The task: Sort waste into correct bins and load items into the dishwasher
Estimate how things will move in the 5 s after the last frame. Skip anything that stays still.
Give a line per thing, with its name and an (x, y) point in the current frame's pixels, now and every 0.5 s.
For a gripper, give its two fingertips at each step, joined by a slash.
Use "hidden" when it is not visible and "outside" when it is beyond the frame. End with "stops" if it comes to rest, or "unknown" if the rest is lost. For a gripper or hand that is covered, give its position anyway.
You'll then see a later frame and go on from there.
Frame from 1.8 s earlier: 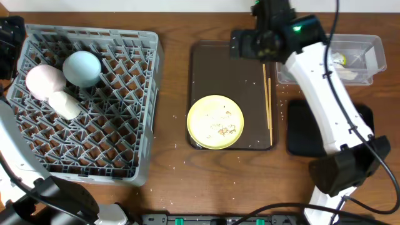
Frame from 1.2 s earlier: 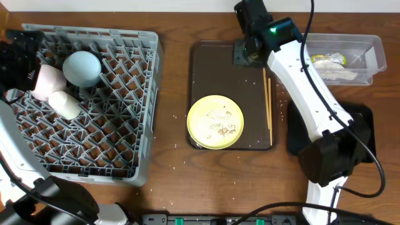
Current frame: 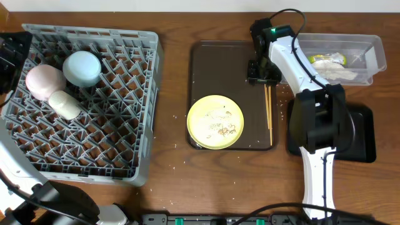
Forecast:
wooden chopstick: (266, 96) (266, 96) (266, 96) (264, 93) (250, 75) (237, 57) (200, 63) (157, 75) (140, 92) (140, 108) (140, 108)
right gripper: (253, 84)/(267, 84) (256, 82)/(269, 82) (257, 83)/(268, 82) (256, 82)/(264, 82) (247, 64)/(252, 65) (237, 46)/(241, 48) (200, 52)/(203, 55) (156, 63)/(159, 66) (153, 57)/(158, 61) (196, 41)/(205, 47) (249, 67)/(264, 70)

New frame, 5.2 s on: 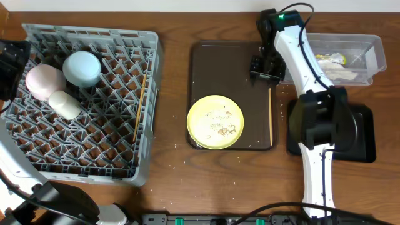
wooden chopstick: (270, 112) (270, 112) (270, 111) (271, 111) (271, 111) (271, 111) (268, 111) (240, 95) (204, 70) (207, 69) (208, 69)
right gripper: (252, 84)/(271, 86) (256, 91)/(272, 92) (258, 98)/(271, 97) (258, 101)/(271, 100) (256, 94)/(271, 92) (260, 94)/(275, 93) (259, 97)/(270, 97) (249, 79)/(253, 80) (207, 46)/(210, 48) (197, 49)/(203, 51) (200, 62)/(208, 64)

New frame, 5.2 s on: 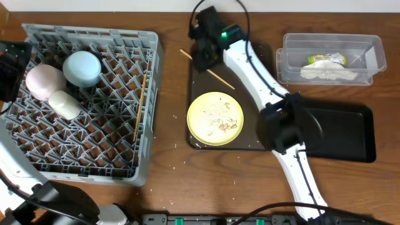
wooden chopstick: (208, 69) (206, 70) (198, 52) (171, 36) (144, 66) (141, 86) (142, 91) (143, 95) stops
left gripper: (28, 43)/(32, 45) (28, 43)/(32, 45) (28, 43)/(32, 45) (28, 43)/(32, 45) (28, 43)/(32, 45) (28, 43)/(32, 45) (28, 43)/(32, 45) (29, 39)/(34, 41) (34, 25)/(39, 28) (30, 27)/(35, 30) (31, 29)/(36, 32)
right gripper: (196, 67)/(203, 70) (201, 72)/(206, 72) (197, 55)/(201, 55) (169, 37)/(173, 38) (142, 63)/(145, 65) (154, 76)/(158, 79) (196, 65)/(203, 70) (229, 59)/(238, 64) (228, 74)/(237, 77) (225, 97)/(236, 99) (229, 115)/(242, 114)

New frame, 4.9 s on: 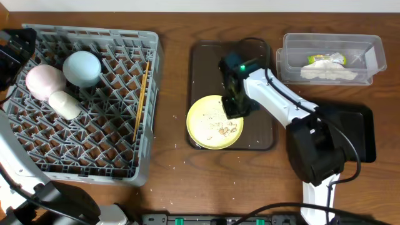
yellow plate: (214, 122) (214, 122) (214, 122) (218, 121) (225, 119) (232, 116) (241, 114) (242, 113) stops
right gripper: (227, 117)/(241, 116) (235, 109)/(248, 109) (237, 105)/(250, 105) (232, 108)/(244, 108) (238, 109)/(250, 109) (237, 96)/(248, 97) (224, 65)/(234, 67) (200, 82)/(212, 84) (205, 104)/(218, 105) (210, 110)/(221, 110) (216, 112)/(222, 111)

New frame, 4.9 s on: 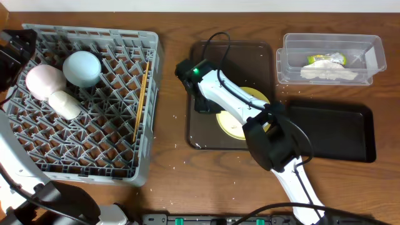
yellow plate: (244, 113) (250, 114) (252, 108) (260, 101) (283, 98) (312, 99) (328, 103) (330, 102) (329, 101) (330, 101) (335, 109)
right gripper: (214, 111)/(221, 111) (223, 114)/(226, 112) (225, 108)/(229, 106) (232, 99)/(235, 96) (255, 86)/(259, 84) (297, 76)/(301, 74) (320, 76)/(324, 74) (324, 74)/(327, 74) (326, 70)/(329, 73) (328, 70)/(331, 73) (333, 77)/(336, 80)

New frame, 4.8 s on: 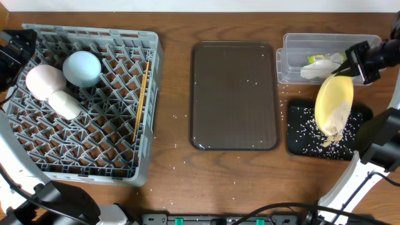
yellow plate: (334, 105) (336, 114) (336, 112) (336, 110) (333, 110) (332, 109) (335, 105) (334, 98) (331, 91) (291, 78) (233, 67)
right gripper: (332, 73)/(334, 76) (334, 83)/(338, 86) (339, 81)/(342, 84) (343, 80)/(347, 83) (343, 80)/(347, 83) (343, 80)/(347, 83) (347, 77)/(351, 81) (350, 71)/(353, 75) (350, 65)/(353, 69) (302, 54)/(304, 58) (237, 50)/(239, 54)

